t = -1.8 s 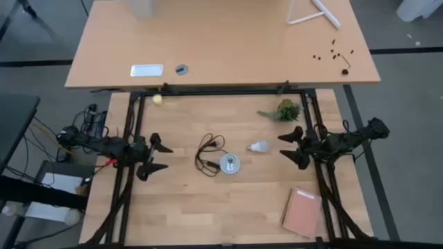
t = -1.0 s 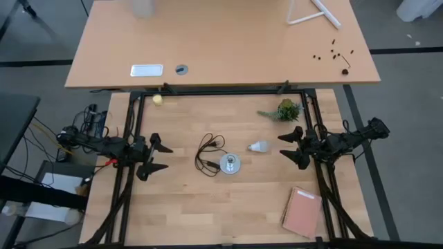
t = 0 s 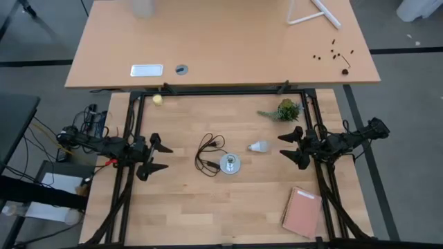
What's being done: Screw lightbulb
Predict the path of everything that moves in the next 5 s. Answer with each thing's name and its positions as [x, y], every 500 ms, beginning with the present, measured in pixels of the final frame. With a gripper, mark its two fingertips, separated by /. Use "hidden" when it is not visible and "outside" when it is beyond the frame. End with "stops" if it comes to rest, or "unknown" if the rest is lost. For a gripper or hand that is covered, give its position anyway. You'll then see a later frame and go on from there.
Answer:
white light bulb: [259, 147] [259, 147] [259, 147] [259, 147] [259, 147] [259, 147] [258, 147] [258, 147] [255, 154] [254, 158] hidden
robot's left gripper: [173, 152]/[168, 166] [172, 152]/[167, 166] [169, 144]/[164, 157] [168, 135]/[166, 147] [184, 138]/[186, 152] [220, 139]/[224, 154] [243, 140]/[247, 154] [244, 140]/[247, 154] [240, 153]/[241, 166] [245, 158]/[243, 172] [246, 159]/[243, 172]
robot's right gripper: [279, 150]/[278, 137] [279, 150]/[278, 137] [279, 150]/[278, 137] [282, 146]/[279, 135] [281, 146]/[279, 134] [274, 157]/[274, 144] [270, 150]/[275, 137] [264, 152]/[268, 138] [263, 169]/[263, 155] [256, 171]/[257, 156] [254, 180]/[253, 165]

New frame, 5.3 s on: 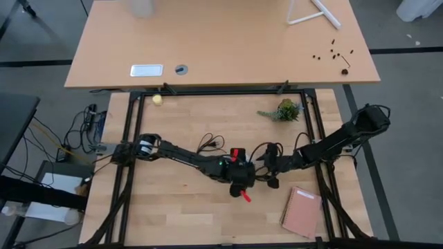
white light bulb: hidden [244, 163] [246, 163] [248, 168] [245, 174] [243, 175] [244, 176] [243, 179] [234, 183] [230, 185] [226, 189]
robot's left gripper: [247, 163]/[248, 177] [241, 179]/[244, 192] [225, 178]/[231, 189] [224, 168]/[230, 178] [225, 159]/[230, 169] [227, 167]/[230, 178] [235, 185]/[242, 197] [228, 186]/[236, 196] [230, 191]/[238, 201] [224, 190]/[232, 201] [217, 189]/[227, 199]
robot's right gripper: [256, 175]/[256, 160] [258, 181]/[255, 165] [252, 172]/[250, 156] [254, 180]/[251, 164] [256, 191]/[251, 175] [255, 187]/[251, 171] [256, 181]/[253, 165] [255, 189]/[250, 173] [240, 195]/[236, 178] [244, 203]/[240, 186] [238, 209]/[232, 192]

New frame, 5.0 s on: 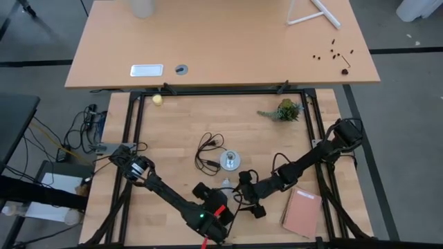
robot's left gripper: [217, 189]/[227, 199] [218, 190]/[228, 199] [220, 187]/[230, 197] [214, 183]/[227, 194] [211, 182]/[221, 193] [212, 177]/[221, 187] [221, 178]/[228, 190] [226, 176]/[231, 190] [229, 169]/[233, 183] [226, 148]/[229, 162] [225, 145]/[228, 157]
robot's right gripper: [238, 209]/[232, 192] [236, 203]/[231, 186] [235, 203]/[229, 187] [235, 202]/[231, 185] [237, 200]/[233, 184] [243, 196]/[239, 179] [247, 196]/[242, 178] [245, 195]/[240, 177] [247, 190]/[244, 172] [256, 183]/[254, 166] [253, 182]/[252, 165]

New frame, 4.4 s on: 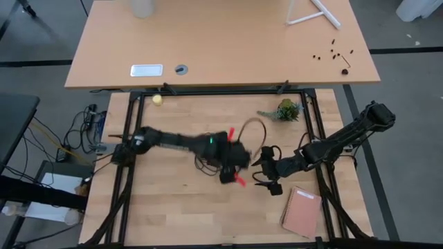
robot's left gripper: [227, 150]/[231, 164] [225, 145]/[228, 157] [224, 147]/[227, 159] [224, 148]/[227, 160] [227, 148]/[229, 160] [233, 147]/[234, 160] [233, 146]/[233, 159] [236, 145]/[236, 158] [236, 143]/[236, 157] [239, 141]/[240, 156] [251, 136]/[252, 152]
robot's right gripper: [255, 184]/[252, 166] [255, 183]/[253, 166] [248, 183]/[247, 166] [248, 183]/[246, 166] [248, 182]/[246, 165] [247, 180]/[246, 164] [244, 174]/[244, 157] [239, 172]/[239, 155] [240, 171]/[240, 155] [240, 171]/[240, 155] [244, 168]/[244, 152]

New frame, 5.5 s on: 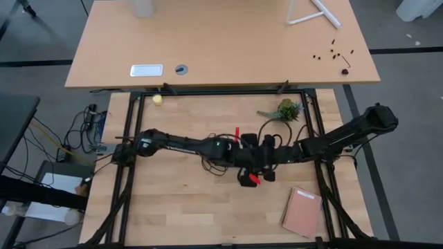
robot's left gripper: [261, 154]/[261, 171] [255, 168]/[253, 182] [250, 166]/[246, 179] [242, 172]/[240, 184] [221, 154]/[223, 165] [226, 151]/[228, 162] [227, 148]/[231, 159] [229, 148]/[233, 162] [229, 146]/[232, 158] [230, 144]/[232, 154] [231, 144]/[233, 153]
robot's right gripper: [251, 167]/[252, 150] [256, 167]/[256, 150] [255, 165]/[257, 150] [256, 164]/[259, 149] [252, 159]/[256, 143] [241, 152]/[245, 135] [233, 153]/[235, 136] [232, 152]/[233, 134] [232, 149]/[233, 132] stops

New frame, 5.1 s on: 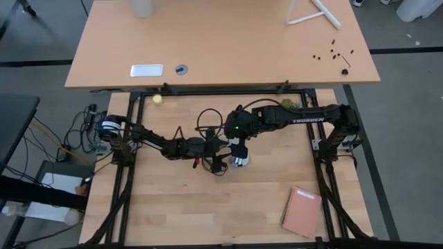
white light bulb: [235, 145] [236, 146] [237, 149] [236, 151] [236, 152] [235, 154] [235, 155] [235, 155] [233, 155] stops
robot's right gripper: [229, 147]/[231, 131] [233, 147]/[235, 131] [237, 154]/[235, 137] [239, 158]/[236, 142] [242, 158]/[239, 140] [244, 159]/[241, 142] [245, 160]/[244, 142] [243, 159]/[242, 143] [242, 158]/[241, 142] [238, 158]/[236, 145] [240, 157]/[239, 143]

